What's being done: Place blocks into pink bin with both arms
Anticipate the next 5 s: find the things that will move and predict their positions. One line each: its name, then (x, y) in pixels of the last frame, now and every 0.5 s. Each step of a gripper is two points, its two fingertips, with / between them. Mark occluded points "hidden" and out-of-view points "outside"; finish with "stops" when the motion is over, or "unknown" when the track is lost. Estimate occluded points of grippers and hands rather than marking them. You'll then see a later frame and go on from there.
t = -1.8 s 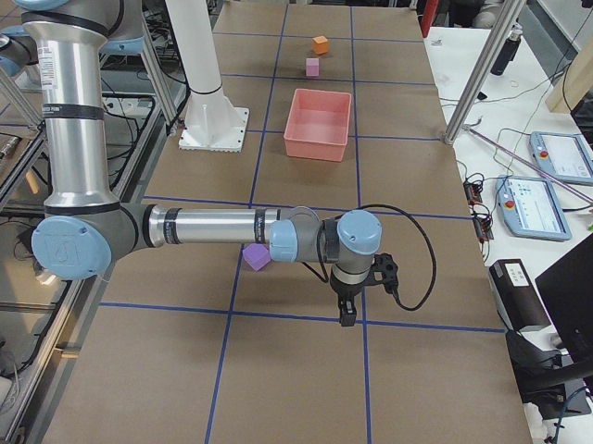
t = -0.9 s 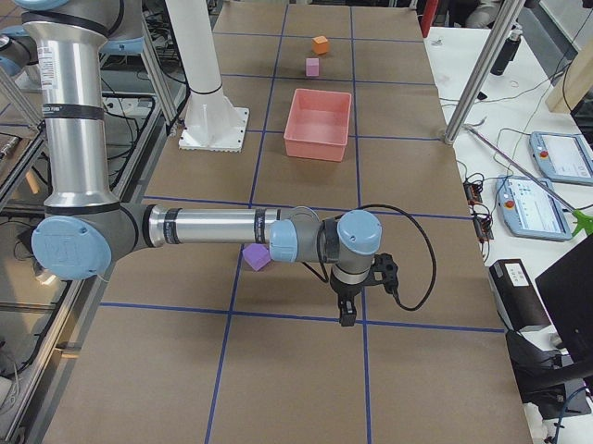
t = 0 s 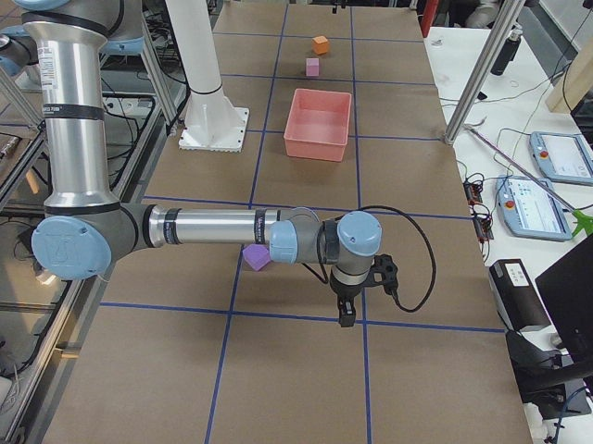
orange block: (321, 44) (321, 44) (321, 44) (321, 44) (321, 44) (322, 44) (322, 51) (322, 58) (322, 65) (318, 92) (314, 121)
robot's left gripper: (342, 10)/(333, 14) (335, 26)/(323, 31) (328, 33)/(314, 38) (325, 37)/(312, 41) (326, 43)/(313, 46) (325, 46)/(316, 48) (334, 36)/(326, 38) (337, 34)/(332, 37) (325, 64)/(322, 68) (312, 92)/(309, 98) (312, 89)/(307, 99)
robot's right gripper: (338, 288)/(343, 321) (338, 288)/(343, 321) (338, 289)/(343, 321) (338, 289)/(342, 322) (338, 289)/(342, 322) (338, 289)/(342, 322) (342, 285)/(347, 318) (348, 258)/(352, 288) (348, 248)/(351, 276) (350, 237)/(355, 263) (353, 231)/(363, 255)

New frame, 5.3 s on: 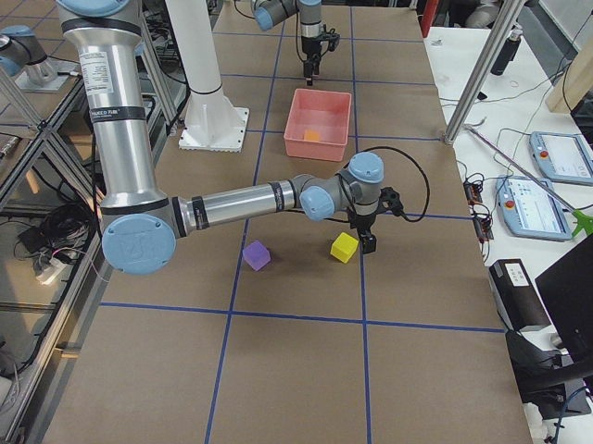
yellow block: (344, 247) (344, 247) (344, 247) (343, 248) (343, 249) (344, 240) (345, 231) (343, 213) (331, 171) (319, 128) (313, 113)
robot's left gripper: (319, 72)/(312, 82) (341, 35)/(330, 44) (351, 18)/(339, 24) (352, 17)/(340, 22) (352, 17)/(340, 23) (352, 18)/(340, 23) (352, 18)/(340, 23) (351, 18)/(340, 23) (348, 20)/(341, 27) (347, 26)/(340, 33) (343, 33)/(337, 40)
robot's right gripper: (354, 228)/(366, 250) (353, 219)/(368, 238) (343, 230)/(363, 245) (337, 237)/(357, 252) (334, 239)/(353, 255) (333, 242)/(350, 256) (339, 226)/(351, 237) (342, 172)/(349, 185) (329, 122)/(329, 134) (316, 104)/(314, 114) (313, 101)/(310, 114)

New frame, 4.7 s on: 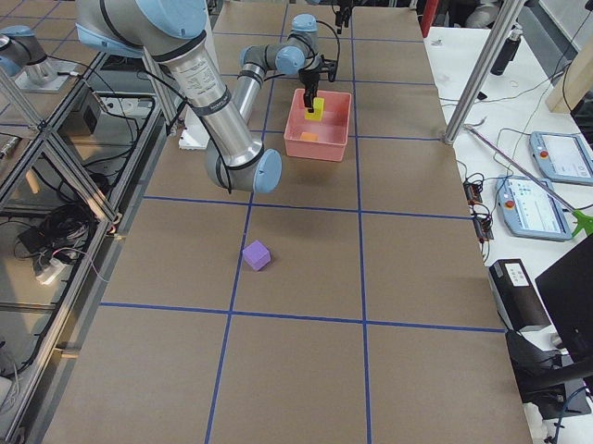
pink block: hidden hidden hidden (312, 67) (312, 67) (312, 67) (313, 72) (314, 77) (313, 83) (307, 101) (305, 109)
yellow block: (314, 109) (312, 116) (310, 123) (309, 130) stops
robot's left gripper: (345, 29)/(338, 36) (339, 36)/(335, 42) (325, 44)/(324, 50) (314, 56)/(313, 64) (310, 61)/(309, 70) (309, 65)/(308, 73) (307, 63)/(306, 70) (310, 65)/(309, 72) (310, 80)/(308, 87) (314, 73)/(310, 85) (326, 58)/(320, 70)
robot's right gripper: (314, 103)/(311, 113) (313, 101)/(310, 115) (328, 111)/(328, 125) (343, 129)/(348, 145) (345, 135)/(350, 151) (346, 142)/(352, 159) (342, 163)/(352, 180) (327, 199)/(339, 219) (308, 221)/(319, 243) (298, 228)/(310, 251) (286, 230)/(299, 253)

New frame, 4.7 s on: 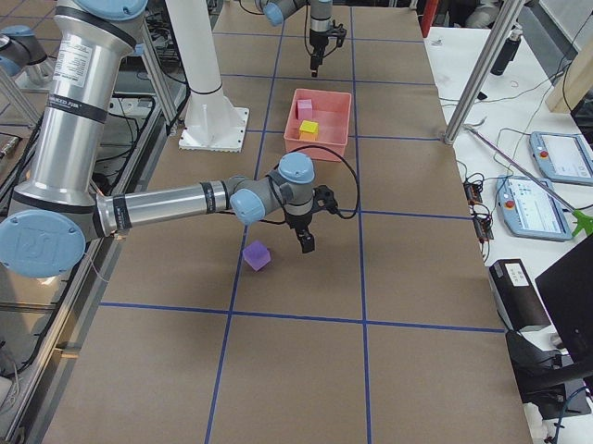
purple block: (257, 255) (257, 255) (257, 255) (257, 255) (257, 257) (260, 254) (282, 221) (305, 189) (315, 154) (320, 118) (325, 95)
robot's left gripper: (319, 67)/(314, 79) (333, 50)/(325, 61) (345, 27)/(335, 36) (347, 23)/(336, 32) (347, 23)/(336, 32) (346, 23)/(336, 32) (345, 23)/(337, 32) (347, 6)/(342, 17) outside stops
robot's right gripper: (294, 229)/(306, 251) (280, 230)/(293, 251) (267, 231)/(281, 252) (260, 237)/(273, 257) (255, 243)/(268, 263) (254, 250)/(265, 266) (270, 227)/(278, 240) (309, 177)/(315, 191) (327, 123)/(330, 136) (328, 97)/(328, 108) (325, 88)/(323, 97)

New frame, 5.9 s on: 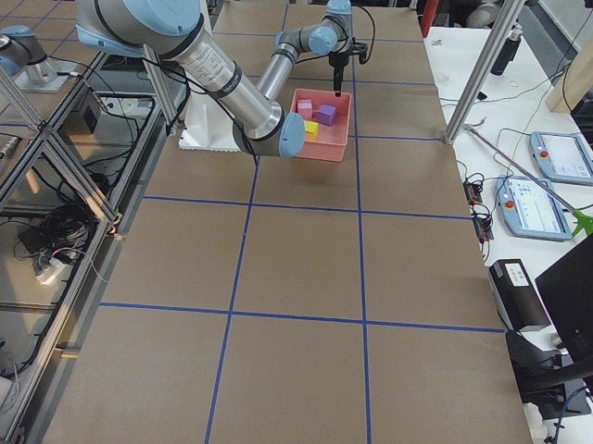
robot's left gripper: outside outside/(333, 1) outside outside stops
robot's right gripper: (345, 85)/(344, 100) (372, 116)/(376, 134) (390, 162)/(399, 183) (377, 222)/(389, 248) (348, 272)/(357, 304) (329, 285)/(335, 318) stops

